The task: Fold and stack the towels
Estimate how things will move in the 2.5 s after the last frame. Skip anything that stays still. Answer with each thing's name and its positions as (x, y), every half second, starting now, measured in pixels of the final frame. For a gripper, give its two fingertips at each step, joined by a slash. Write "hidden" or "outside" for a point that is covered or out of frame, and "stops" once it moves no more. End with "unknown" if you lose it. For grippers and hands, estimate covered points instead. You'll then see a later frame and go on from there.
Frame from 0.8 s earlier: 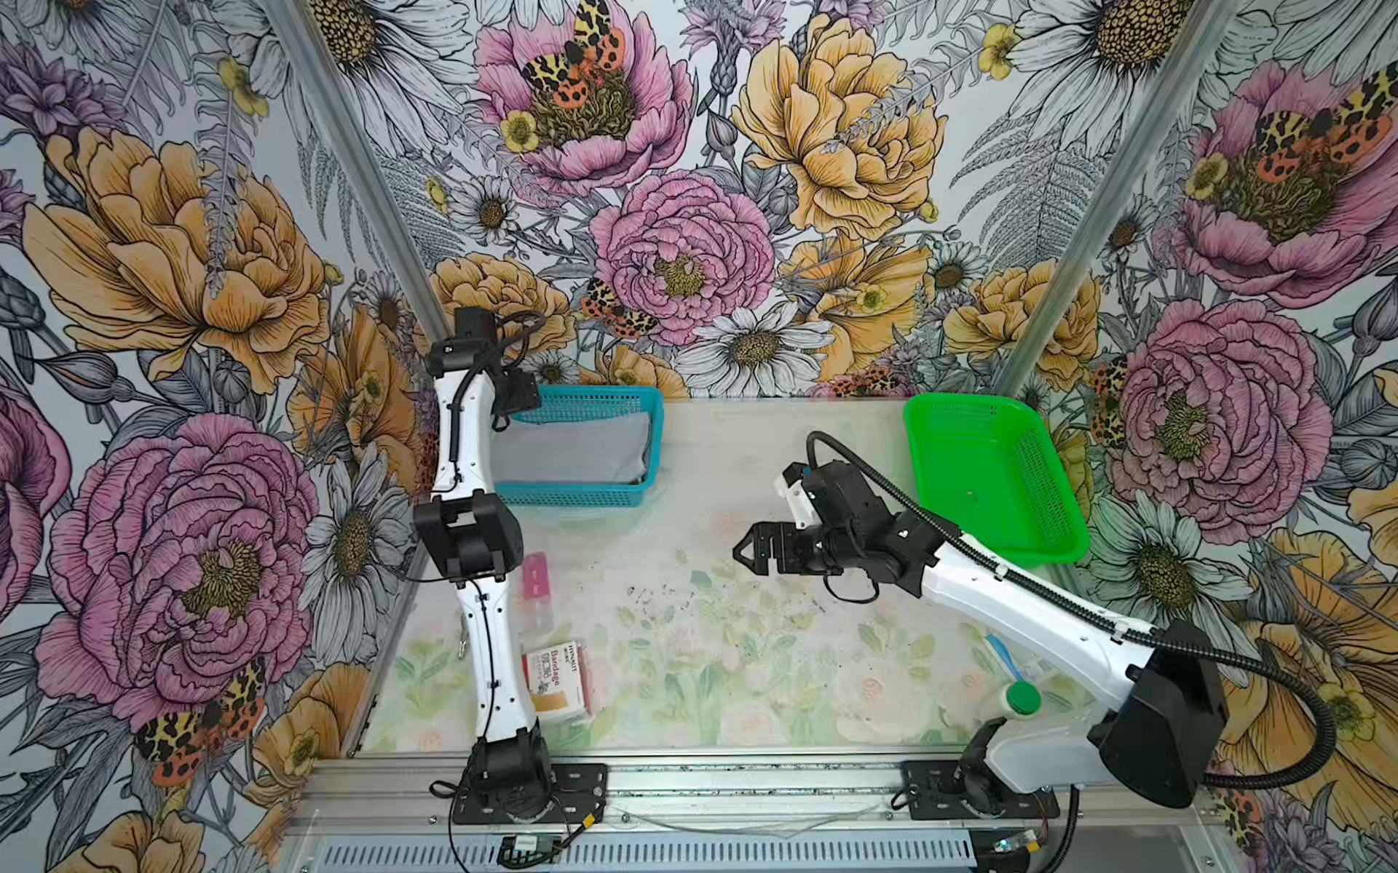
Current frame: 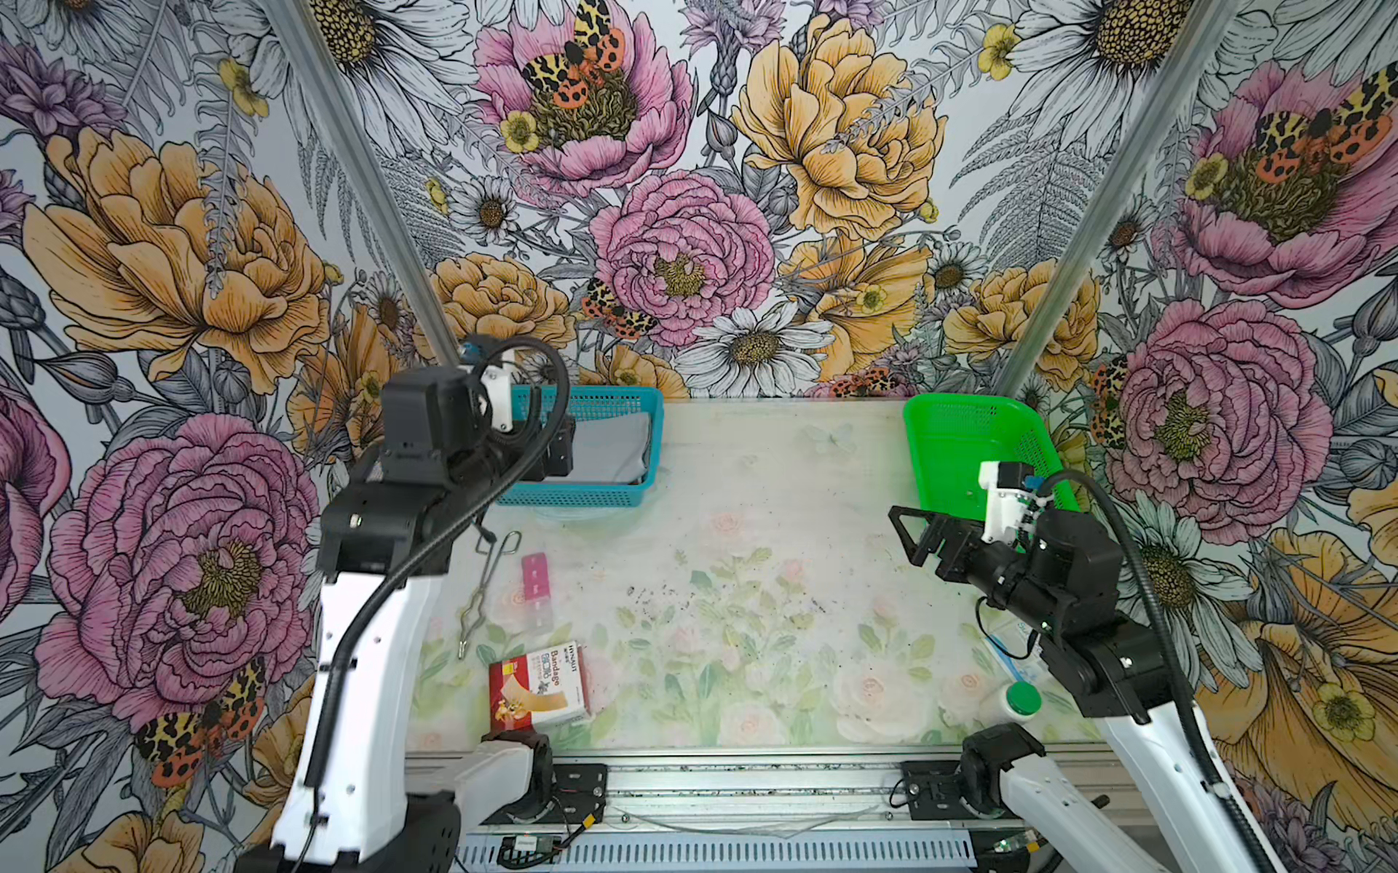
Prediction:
robot's left gripper: (501, 421)/(574, 422) (504, 559)/(566, 538) (502, 547)/(564, 528) (496, 546)/(553, 527) (516, 525)/(572, 513) (522, 522)/(580, 515)
robot's right gripper: (890, 510)/(936, 520) (888, 549)/(937, 566) (849, 544)/(908, 536) (900, 534)/(961, 531) (900, 534)/(958, 532) (913, 503)/(970, 505)

